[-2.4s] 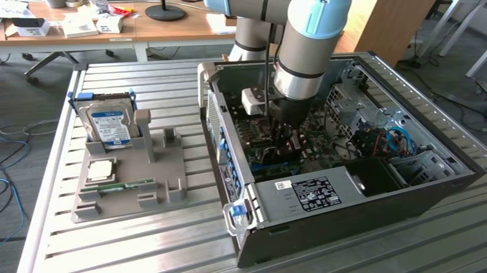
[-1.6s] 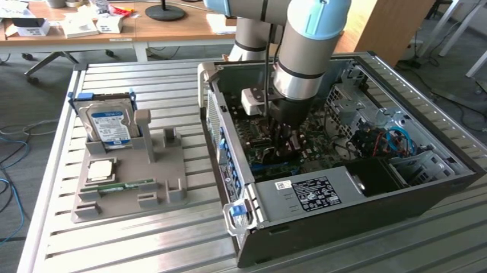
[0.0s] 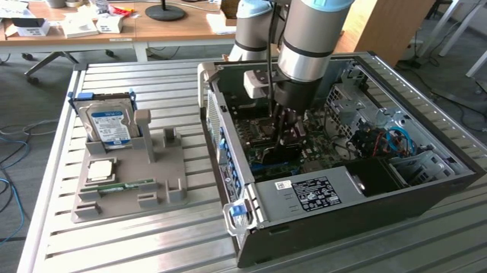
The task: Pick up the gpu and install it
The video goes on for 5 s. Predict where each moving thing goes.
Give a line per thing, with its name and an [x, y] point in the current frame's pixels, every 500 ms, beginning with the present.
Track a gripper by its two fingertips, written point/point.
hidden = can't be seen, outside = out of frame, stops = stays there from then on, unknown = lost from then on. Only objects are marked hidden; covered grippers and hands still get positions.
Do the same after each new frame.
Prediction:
gripper: [277, 140]/[281, 149] [278, 136]/[282, 145] [279, 132]/[283, 140] [280, 128]/[285, 137] [281, 125]/[285, 134] [281, 124]/[286, 133] [281, 124]/[286, 133] [281, 124]/[286, 133] [282, 126]/[285, 131] stops

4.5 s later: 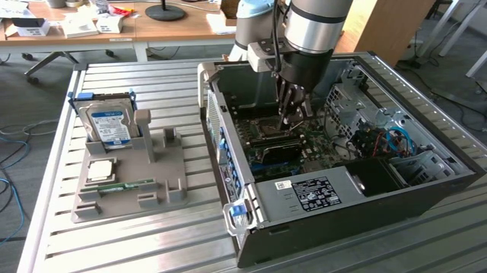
gripper: [283, 129]/[283, 129] [283, 129]/[283, 129] [278, 130]/[278, 130] [277, 133]/[277, 133] [276, 136]/[276, 136] [275, 139]/[275, 139] [274, 142]/[274, 142] [274, 142]/[274, 142] [273, 142]/[273, 142] stops

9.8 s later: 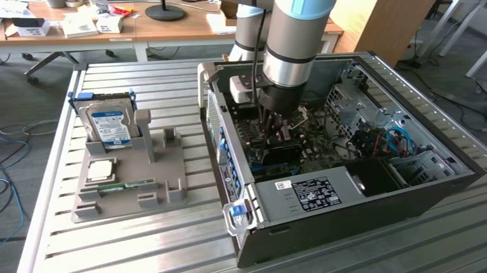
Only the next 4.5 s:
gripper: [268, 148]/[268, 148] [267, 148]/[267, 148] [267, 147]/[268, 147] [269, 143]/[269, 143] [269, 142]/[269, 143] [271, 142]/[271, 142] [276, 141]/[276, 141] stops

